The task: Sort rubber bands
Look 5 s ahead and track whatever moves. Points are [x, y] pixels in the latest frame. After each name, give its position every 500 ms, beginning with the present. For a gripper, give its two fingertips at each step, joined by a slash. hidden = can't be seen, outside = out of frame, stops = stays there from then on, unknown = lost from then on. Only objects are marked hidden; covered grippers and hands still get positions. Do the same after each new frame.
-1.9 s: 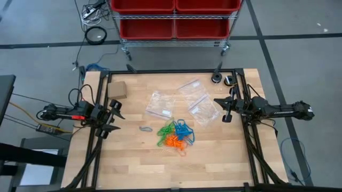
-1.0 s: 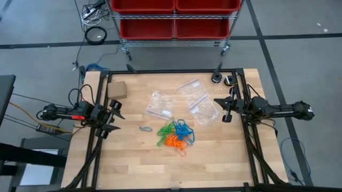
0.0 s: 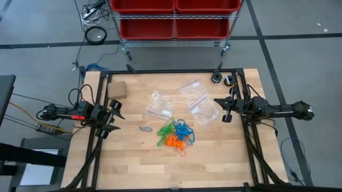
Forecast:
robot's left gripper: [125, 120]/[120, 129] [125, 120]/[120, 129] [125, 120]/[120, 129] [125, 120]/[120, 129] [125, 120]/[120, 129] [125, 120]/[120, 129] [121, 116]/[117, 126] [121, 116]/[116, 125] [119, 107]/[115, 117] [117, 105]/[113, 114] [117, 104]/[113, 114]
robot's right gripper: [214, 99]/[214, 99] [214, 99]/[214, 99] [214, 99]/[214, 99] [214, 99]/[214, 99] [214, 99]/[214, 99] [214, 99]/[214, 99] [225, 90]/[225, 90] [226, 91]/[226, 91] [228, 90]/[228, 90] stops

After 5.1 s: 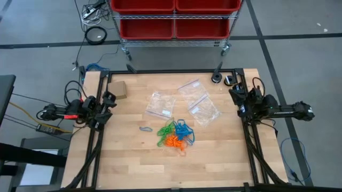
clear zip bag: [161, 105] [161, 105] [161, 105] [161, 105] [161, 105] [161, 105] [161, 105] [162, 105] [167, 102] [174, 100] [173, 100]
robot's left gripper: [117, 105]/[113, 114] [114, 103]/[110, 113] [119, 99]/[118, 108] [127, 96]/[127, 97] [144, 99]/[145, 106] [155, 111]/[155, 118] [157, 113]/[155, 119] [158, 108]/[158, 112] [167, 106]/[167, 106] [176, 109]/[176, 109] [171, 111]/[171, 111]
robot's right gripper: [229, 90]/[229, 90] [231, 86]/[231, 86] [217, 91]/[217, 90] [194, 95]/[196, 88] [192, 107]/[194, 100] [193, 122]/[193, 115] [189, 125]/[190, 119] [187, 123]/[188, 118] [186, 122]/[186, 118] [180, 124]/[180, 118] [173, 120]/[173, 115]

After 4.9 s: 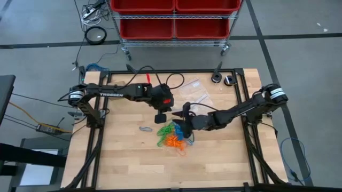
clear zip bag: [173, 100] [173, 100] [173, 100] [173, 101] [173, 101] [174, 102] [174, 103] [174, 103] [173, 108] [174, 117] [174, 126]
robot's left gripper: [171, 110]/[171, 110] [173, 115]/[173, 115] [171, 113]/[171, 113] [172, 110]/[172, 110] [172, 111]/[172, 111] [172, 111]/[172, 111] [174, 110]/[174, 110] [174, 111]/[174, 111] [173, 104]/[173, 106] [172, 106]/[169, 115] [170, 122]/[165, 128]
robot's right gripper: [173, 120]/[173, 114] [177, 115]/[176, 111] [174, 115]/[173, 112] [175, 117]/[174, 113] [173, 116]/[173, 111] [173, 115]/[172, 111] [177, 115]/[176, 111] [177, 111]/[177, 109] [173, 117]/[173, 117] [177, 123]/[177, 123] [178, 126]/[178, 126]

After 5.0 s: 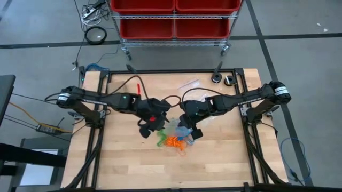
clear zip bag: [174, 126] [176, 130] [175, 130] [176, 128] [174, 125] [173, 122] [171, 118] [158, 113] [146, 113] [140, 111] [139, 111]
robot's left gripper: [170, 122]/[165, 128] [170, 125]/[166, 130] [169, 124]/[165, 129] [170, 123]/[165, 128] [165, 122]/[162, 124] [164, 120]/[164, 120] [157, 109]/[157, 109] [141, 108]/[141, 108] [133, 112]/[133, 112] [130, 111]/[130, 111] [130, 111]/[130, 111]
robot's right gripper: [178, 126]/[178, 126] [178, 126]/[178, 126] [177, 125]/[177, 125] [177, 124]/[177, 124] [177, 125]/[177, 125] [177, 123]/[177, 123] [175, 119]/[173, 111] [178, 122]/[177, 116] [162, 133]/[161, 128] [151, 134]/[150, 129] [150, 131]/[150, 126]

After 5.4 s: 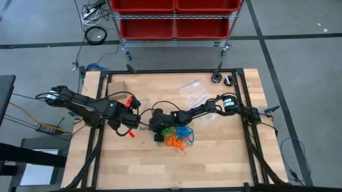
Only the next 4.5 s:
clear zip bag: [139, 110] [141, 115] [148, 121] [153, 123] [155, 123] stops
robot's left gripper: [130, 111]/[130, 111] [131, 117]/[131, 117] [134, 122]/[134, 122] [138, 124]/[138, 124] [140, 125]/[140, 125] stops
robot's right gripper: [151, 131]/[151, 130] [154, 130]/[154, 130] [150, 117]/[150, 117] [153, 116]/[153, 116] [155, 119]/[155, 116] [169, 120]/[169, 114] [179, 133]/[179, 128] [180, 133]/[179, 131] [173, 126]/[173, 126] [167, 114]/[167, 114]

